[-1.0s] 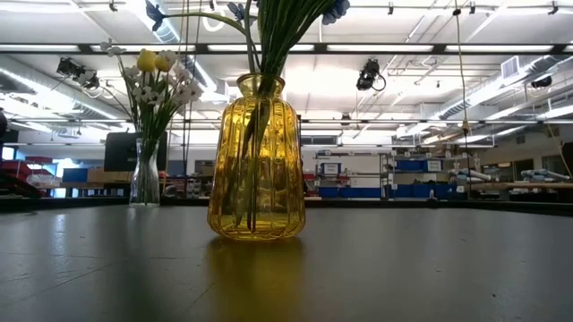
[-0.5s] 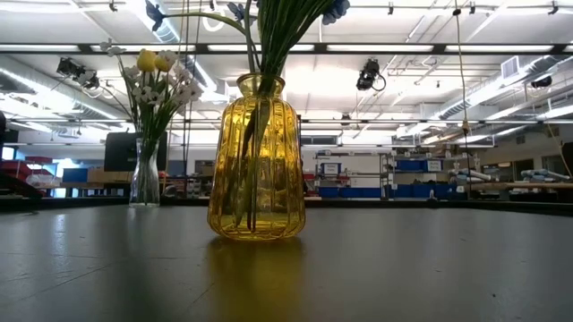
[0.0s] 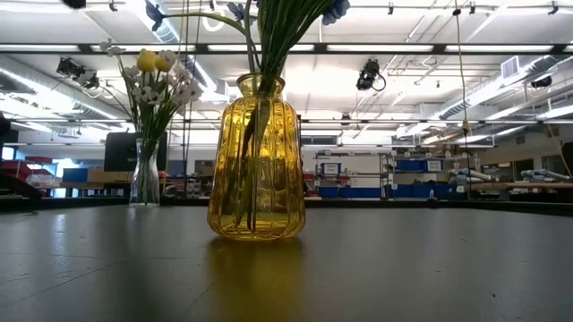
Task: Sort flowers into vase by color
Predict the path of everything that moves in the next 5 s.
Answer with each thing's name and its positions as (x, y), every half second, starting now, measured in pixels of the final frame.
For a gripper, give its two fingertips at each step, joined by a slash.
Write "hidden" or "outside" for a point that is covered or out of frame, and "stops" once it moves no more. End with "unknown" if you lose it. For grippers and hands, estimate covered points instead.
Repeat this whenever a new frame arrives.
robot's left gripper: outside outside (122, 14)/(121, 13) (142, 55)/(131, 46) (146, 62)/(139, 55) (150, 73)/(150, 73) stops
robot's right gripper: outside outside outside outside outside outside outside outside outside (438, 2)/(432, 13) (452, 42)/(444, 54)

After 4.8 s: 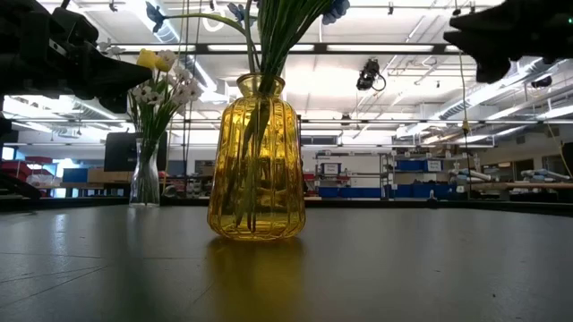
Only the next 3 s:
robot's right gripper: (450, 22)/(444, 35) (449, 63)/(442, 74) (451, 72)/(443, 84) stops

